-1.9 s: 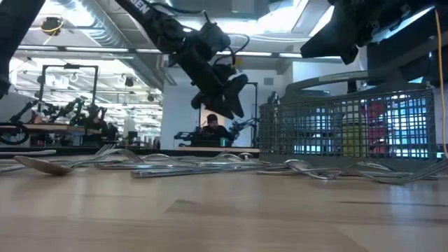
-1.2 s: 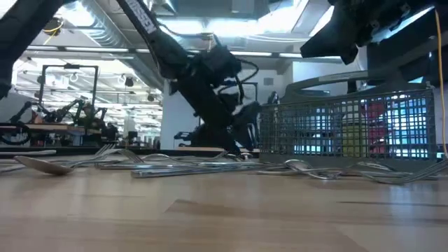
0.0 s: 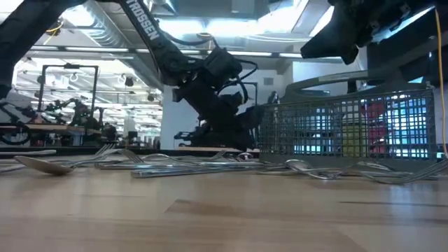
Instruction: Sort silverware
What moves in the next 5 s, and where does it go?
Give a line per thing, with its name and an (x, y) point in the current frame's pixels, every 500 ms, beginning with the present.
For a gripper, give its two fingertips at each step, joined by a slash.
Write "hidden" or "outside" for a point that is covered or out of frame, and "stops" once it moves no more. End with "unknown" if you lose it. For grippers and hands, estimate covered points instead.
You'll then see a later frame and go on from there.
silver spoon: (237, 157) (236, 156) (236, 155) (236, 113) (245, 58) (272, 55) (278, 59) (281, 64) (283, 69) (278, 75) (276, 77)
left gripper: (244, 150)/(251, 148) (241, 153)/(246, 151) (237, 155)/(241, 154) (240, 113)/(244, 112) (252, 54)/(256, 52) (278, 46)/(282, 43) (280, 50)/(284, 48) (282, 54)/(285, 51) (283, 57)/(286, 54) (279, 67)/(282, 64) (277, 69)/(280, 67)
right gripper: (302, 57)/(300, 50) (302, 58)/(301, 50) (303, 59)/(301, 51) (303, 59)/(301, 51) (304, 53)/(302, 45) (305, 39)/(303, 32) (285, 53)/(284, 49) (281, 66)/(280, 61) (281, 78)/(279, 74) (288, 83)/(286, 79) (293, 84)/(291, 80)

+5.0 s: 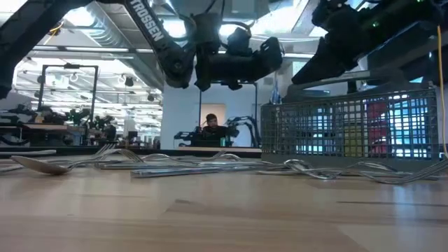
silver spoon: (276, 77) (276, 77) (275, 77) (275, 77) (275, 78) (275, 78) (275, 82) (276, 91) (280, 114) stops
left gripper: (277, 69)/(280, 67) (276, 69)/(280, 67) (276, 69)/(279, 67) (275, 69)/(279, 67) (275, 69)/(279, 67) (275, 69)/(279, 67) (274, 73)/(279, 70) (273, 75)/(279, 71) (270, 63)/(277, 60) (243, 72)/(247, 69) (214, 121)/(219, 119)

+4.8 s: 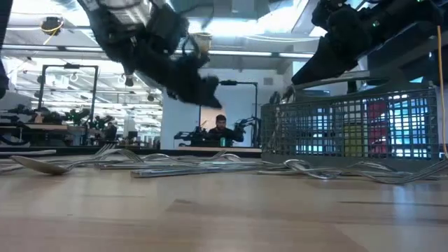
silver fork: (197, 158) (197, 158) (197, 158) (197, 158) (197, 158) (194, 158) (199, 137) (216, 107) (236, 75) (248, 55) (248, 52)
left gripper: (219, 108)/(223, 106) (207, 140)/(213, 139) (203, 147)/(214, 144) (200, 153)/(210, 148) (195, 156)/(201, 153) (194, 158)/(199, 156) (203, 140)/(208, 138) (223, 107)/(227, 105) (244, 72)/(248, 69) (257, 49)/(261, 46) (257, 47)/(261, 44)
right gripper: (293, 84)/(291, 80) (292, 82)/(290, 78) (291, 80)/(289, 76) (291, 89)/(289, 84) (288, 101)/(286, 97) (283, 101)/(280, 97) (293, 67)/(291, 62) (289, 49)/(286, 43) (280, 39)/(278, 30) (274, 34)/(269, 24) (271, 36)/(265, 27)

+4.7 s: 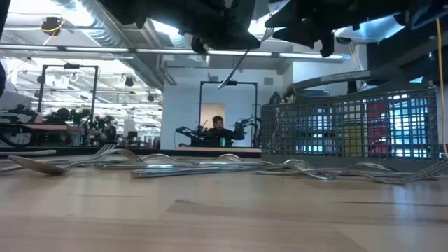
silver fork: (249, 53) (248, 51) (247, 50) (255, 48) (274, 42) (323, 40) (354, 46) (384, 37) (397, 40) (404, 49) (407, 56)
left gripper: (257, 48)/(261, 45) (257, 47)/(261, 44) (257, 46)/(261, 43) (257, 47)/(263, 41) (259, 46)/(265, 40) (260, 54)/(265, 50) (259, 58)/(265, 54) (258, 59)/(264, 55) (258, 59)/(264, 56) stops
right gripper: (273, 36)/(265, 25) (269, 35)/(265, 28) (267, 35)/(265, 30) (273, 32)/(271, 28) (288, 24)/(286, 19) (333, 17)/(331, 13) (357, 27)/(355, 23) (375, 21)/(374, 17) (385, 24)/(383, 19) (391, 31)/(389, 26) (393, 37)/(392, 32)

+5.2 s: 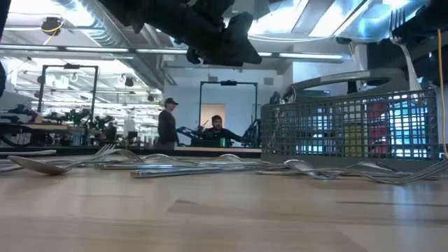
silver fork: (407, 57) (407, 57) (412, 83) (418, 109) (420, 119) stops
left gripper: (257, 64)/(262, 60) (256, 64)/(262, 61) (256, 65)/(262, 61) (256, 65)/(261, 61) (263, 83)/(268, 76) (273, 112)/(281, 99) (283, 142)/(293, 123) (277, 150)/(293, 133) (279, 161)/(300, 145) (282, 167)/(302, 157) (282, 167)/(288, 165)
right gripper: (393, 37)/(392, 32) (394, 38)/(392, 32) outside outside outside outside (352, 25)/(349, 18) (354, 28)/(352, 21) (356, 34)/(354, 27) (356, 37)/(354, 31) (356, 37)/(354, 31)

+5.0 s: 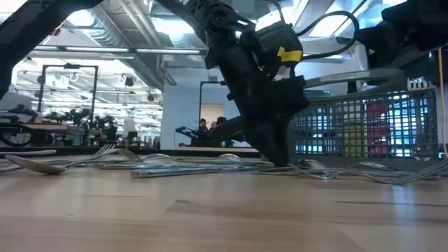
silver spoon: (283, 166) (276, 164) (283, 120) (289, 76) (289, 38) (273, 34) (282, 75) (246, 108) (208, 144) (193, 159) (193, 159)
left gripper: (282, 167)/(288, 165) (273, 168)/(279, 166) (279, 125)/(284, 122) (284, 81)/(289, 78) (284, 45)/(289, 41) (272, 36)/(275, 33) (281, 74)/(283, 71) (274, 85)/(281, 80) (267, 85)/(272, 81) (222, 92)/(226, 90) (184, 133)/(188, 130)
right gripper: (356, 37)/(354, 31) (357, 38)/(355, 31) (365, 41)/(362, 29) (372, 45)/(369, 26) (375, 46)/(372, 25) (374, 43)/(372, 22) (374, 43)/(372, 22) (374, 46)/(371, 23) (374, 48)/(371, 25) stops

